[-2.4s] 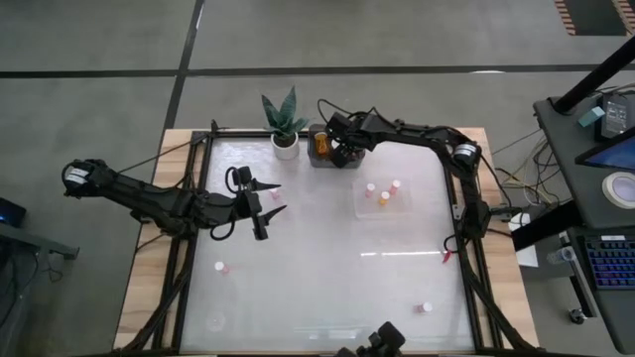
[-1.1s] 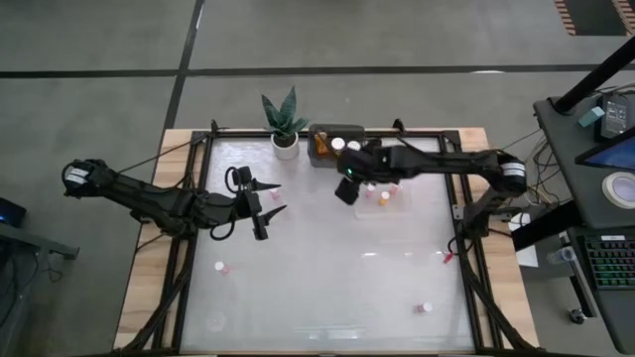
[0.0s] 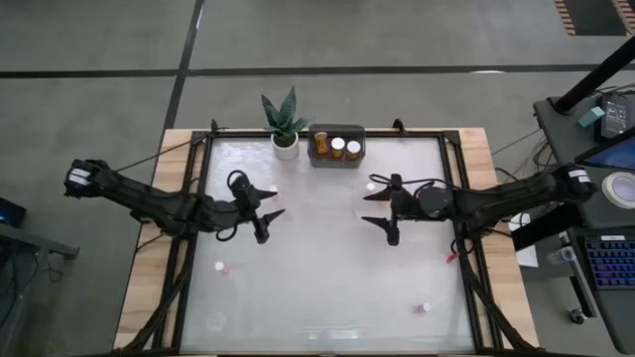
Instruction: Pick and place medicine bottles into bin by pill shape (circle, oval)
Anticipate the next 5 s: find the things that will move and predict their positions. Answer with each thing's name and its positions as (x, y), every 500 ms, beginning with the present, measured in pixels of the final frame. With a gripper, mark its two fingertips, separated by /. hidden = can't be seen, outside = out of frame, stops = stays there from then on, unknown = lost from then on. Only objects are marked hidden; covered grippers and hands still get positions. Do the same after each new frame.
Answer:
pink bottle with white cap: (276, 194) (276, 194) (276, 194) (276, 194) hidden hidden (281, 196) (302, 212) (312, 217) stops
robot's left gripper: (277, 194)/(284, 209) (267, 197)/(276, 208) (267, 198)/(276, 209) (268, 192)/(278, 202) (270, 188)/(279, 197) (272, 191)/(276, 194) (279, 193)/(281, 196) (304, 210)/(305, 213) (314, 217)/(315, 221) stops
robot's right gripper: (361, 217)/(363, 199) (364, 216)/(366, 199) (364, 217)/(365, 200) (364, 217)/(365, 200) (364, 217)/(365, 201) (364, 218)/(366, 201) (365, 219)/(367, 203) (366, 219)/(368, 204) (362, 225)/(363, 210) (344, 228)/(345, 213) (327, 230)/(328, 215)

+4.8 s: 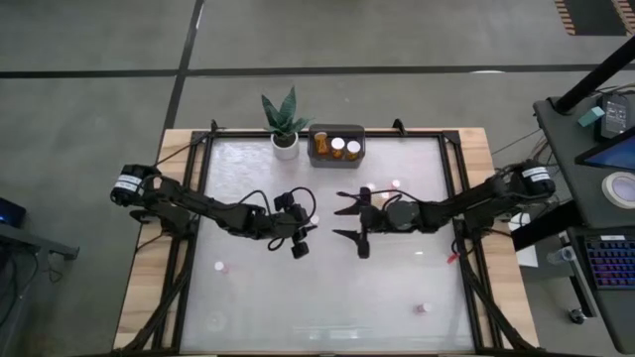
pink bottle with white cap: (314, 221) (315, 222) (316, 222) (320, 223) (321, 222) (321, 222) (321, 221) (332, 219) (354, 210) (369, 200) hidden
robot's left gripper: (314, 221)/(316, 225) (314, 223)/(315, 227) (318, 223)/(319, 227) (322, 222)/(324, 226) (323, 222)/(324, 226) (325, 222)/(326, 226) (324, 221)/(326, 226) (322, 218)/(326, 230) (322, 216)/(325, 228) (327, 210)/(331, 223) (326, 212)/(330, 224)
robot's right gripper: (332, 230)/(334, 214) (323, 232)/(325, 216) (321, 229)/(323, 214) (321, 229)/(323, 214) (320, 226)/(322, 211) (320, 226)/(322, 211) (321, 222)/(322, 215) (324, 222)/(325, 215) (354, 210)/(355, 203) (371, 199)/(372, 193) (384, 198)/(384, 192)

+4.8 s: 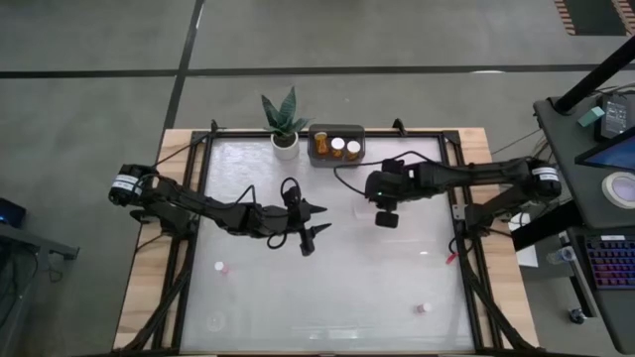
robot's left gripper: (326, 210)/(330, 223) (326, 212)/(330, 224) (326, 212)/(330, 224) (326, 212)/(330, 225) (326, 212)/(329, 225) (326, 212)/(329, 225) (326, 212)/(329, 225) (326, 213)/(330, 226) (327, 213)/(330, 226) (306, 235)/(310, 246) (239, 270)/(245, 281)
robot's right gripper: (375, 199)/(376, 193) (393, 197)/(393, 191) (398, 197)/(398, 191) (391, 201)/(391, 195) (390, 205)/(389, 199) (390, 208)/(389, 200) (389, 207)/(389, 195) (377, 218)/(378, 206) (361, 231)/(361, 219) stops

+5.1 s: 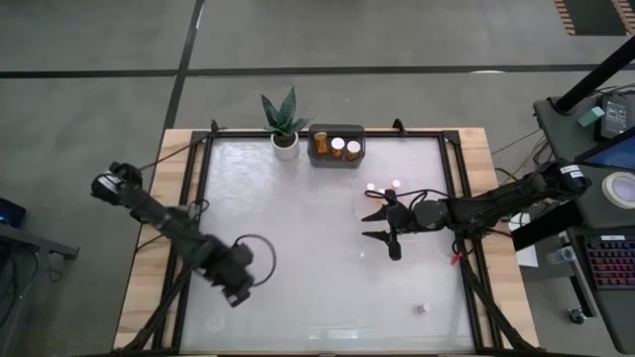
pink bottle with white cap: hidden hidden hidden (222, 268) (222, 268) (222, 268) (222, 268) hidden (315, 231) stops
robot's left gripper: (230, 277)/(236, 288) (200, 282)/(206, 293) (203, 283)/(209, 294) (209, 278)/(215, 289) (215, 269)/(222, 279) (221, 266)/(227, 274) (226, 268)/(229, 271) (277, 258)/(279, 263) (318, 235)/(319, 241) (321, 230)/(322, 235) (322, 231)/(323, 236)
robot's right gripper: (361, 233)/(361, 221) (359, 234)/(359, 223) (359, 234)/(358, 222) (359, 234)/(358, 222) (359, 234)/(358, 222) (359, 234)/(358, 222) (359, 234)/(358, 222) (359, 234)/(359, 223) (359, 236)/(358, 223) (344, 236)/(344, 221) (330, 240)/(329, 226)

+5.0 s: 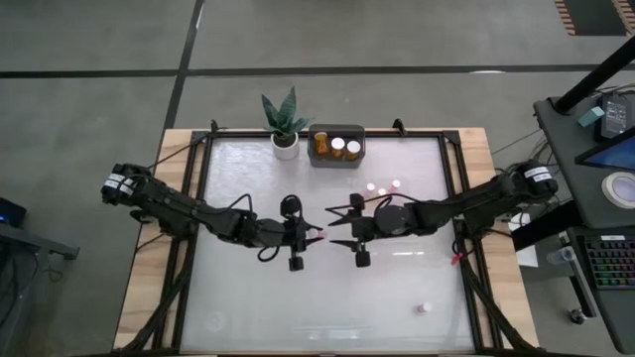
pink bottle with white cap: (316, 234) (316, 234) (316, 235) (316, 236) (316, 236) (316, 237) (316, 236) (318, 235) (334, 227) (365, 203) hidden
robot's left gripper: (322, 231)/(323, 236) (322, 231)/(323, 237) (323, 235)/(323, 241) (323, 234)/(323, 240) (323, 234)/(323, 240) (323, 234)/(324, 240) (324, 233)/(324, 239) (324, 232)/(324, 240) (316, 226)/(316, 243) (312, 222)/(313, 239) (312, 220)/(313, 238)
robot's right gripper: (330, 240)/(329, 226) (315, 242)/(314, 227) (314, 239)/(314, 229) (314, 237)/(314, 231) (319, 239)/(319, 227) (326, 242)/(325, 227) (322, 242)/(321, 232) (322, 241)/(321, 233) (338, 233)/(338, 226) (379, 201)/(379, 195) (397, 201)/(397, 195)

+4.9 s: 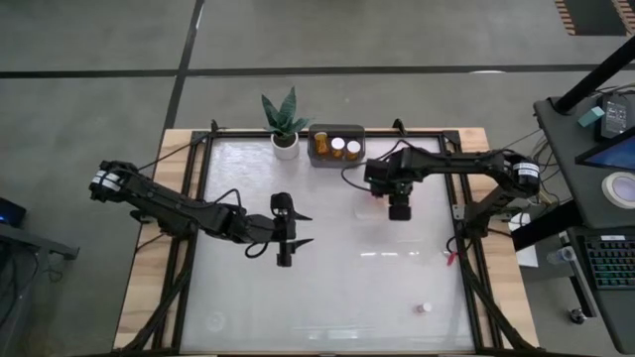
robot's left gripper: (312, 220)/(313, 238) (312, 219)/(313, 237) (312, 219)/(313, 237) (312, 219)/(313, 237) (312, 218)/(313, 235) (311, 214)/(313, 231) (313, 213)/(315, 230) (317, 211)/(319, 228) (291, 167)/(291, 183) (287, 167)/(283, 184) (288, 170)/(286, 189)
robot's right gripper: (395, 201)/(395, 195) (404, 202)/(404, 196) (403, 203)/(403, 194) (402, 204)/(402, 194) (405, 215)/(408, 208) (413, 258)/(418, 251) (431, 299)/(441, 291) (423, 318)/(438, 309) (423, 316)/(437, 307) stops

